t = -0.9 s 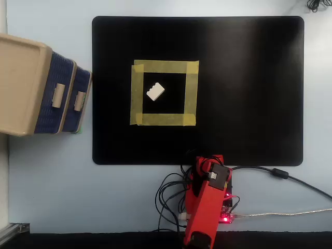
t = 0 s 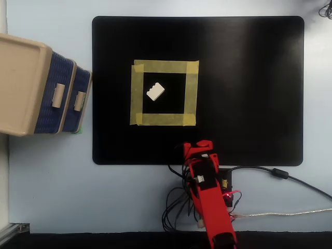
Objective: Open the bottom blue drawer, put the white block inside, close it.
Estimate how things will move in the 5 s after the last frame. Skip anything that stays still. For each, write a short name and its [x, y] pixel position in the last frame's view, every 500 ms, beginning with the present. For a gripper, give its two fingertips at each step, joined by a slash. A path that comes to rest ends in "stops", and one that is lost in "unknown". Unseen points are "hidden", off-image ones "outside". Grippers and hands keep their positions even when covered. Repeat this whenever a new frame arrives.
white block: [156, 91] [156, 91] [156, 91] [156, 91] [156, 91] hidden hidden hidden hidden [93, 117] [96, 116]
blue drawer with beige handle: [57, 95] [57, 95] [57, 95] [57, 95] [78, 101] [92, 105] stops
red robot gripper: [197, 149]/[203, 147] [147, 131]/[155, 129] [97, 113]/[107, 110] [75, 100]/[84, 100] [100, 105]/[105, 106] [126, 106]/[133, 104] [142, 98]/[153, 92] [150, 95]/[161, 88] [153, 92]/[162, 86] [113, 106]/[125, 104] [96, 114]/[108, 114]

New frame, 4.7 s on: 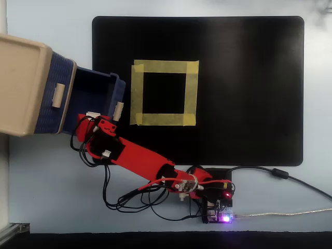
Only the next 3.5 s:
white block: [93, 117] [98, 115] [103, 113] [103, 113] hidden hidden hidden hidden
blue drawer with beige handle: [92, 105] [92, 105] [92, 105] [79, 101] [58, 96] stops
red robot gripper: [86, 117]/[100, 117] [103, 112]/[114, 112] [116, 107]/[125, 106] [101, 101]/[107, 102] [102, 106]/[107, 107] [159, 127]/[164, 127] [205, 147]/[210, 147] [204, 162]/[210, 162]

